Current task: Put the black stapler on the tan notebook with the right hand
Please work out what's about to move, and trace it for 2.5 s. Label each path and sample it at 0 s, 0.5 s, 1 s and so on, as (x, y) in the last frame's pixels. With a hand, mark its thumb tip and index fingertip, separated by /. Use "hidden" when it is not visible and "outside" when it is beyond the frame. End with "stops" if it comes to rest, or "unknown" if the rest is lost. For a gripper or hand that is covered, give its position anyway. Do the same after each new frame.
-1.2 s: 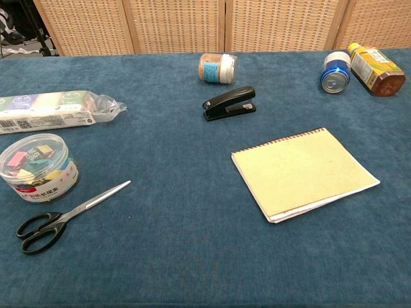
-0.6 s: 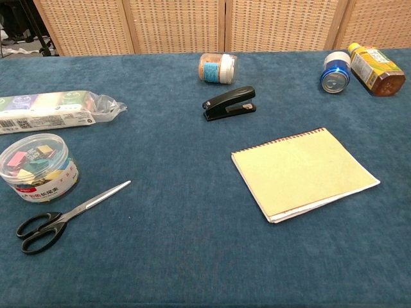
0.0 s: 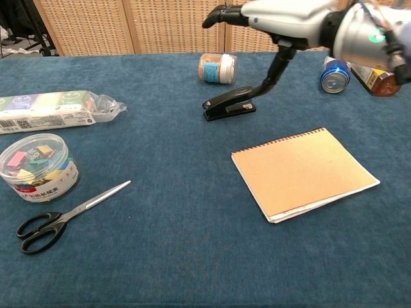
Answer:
black stapler: (229, 103) (229, 103) (232, 107) (236, 77) (305, 129) (314, 156)
right robot hand: (249, 95)/(204, 26) (239, 116)/(206, 76) (247, 113)/(232, 96) (248, 84)/(234, 65) (321, 134)/(301, 117) (329, 159)/(311, 143)

